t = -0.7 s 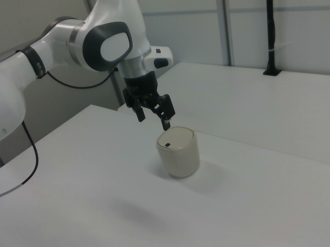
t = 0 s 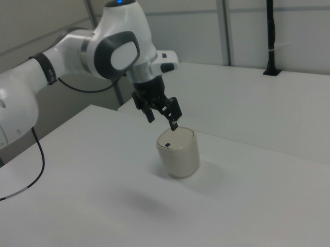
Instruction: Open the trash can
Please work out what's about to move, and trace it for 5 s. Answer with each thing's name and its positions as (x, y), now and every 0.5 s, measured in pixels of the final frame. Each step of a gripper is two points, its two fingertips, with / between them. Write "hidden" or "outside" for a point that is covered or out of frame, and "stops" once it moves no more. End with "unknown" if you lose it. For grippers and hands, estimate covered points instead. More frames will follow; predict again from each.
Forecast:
cream trash can lid: (176, 138) (176, 138) (176, 138) (176, 138) (176, 138) (178, 132) (180, 126) (182, 119) stops
gripper: (175, 128)/(154, 122) (173, 132)/(163, 128) (168, 135)/(168, 135) (170, 137)/(170, 137) (171, 140)/(171, 140) (171, 144)/(170, 144) (170, 136)/(170, 136) (171, 124)/(165, 122) (167, 127)/(150, 121) (171, 129)/(149, 122) (172, 130)/(150, 123)

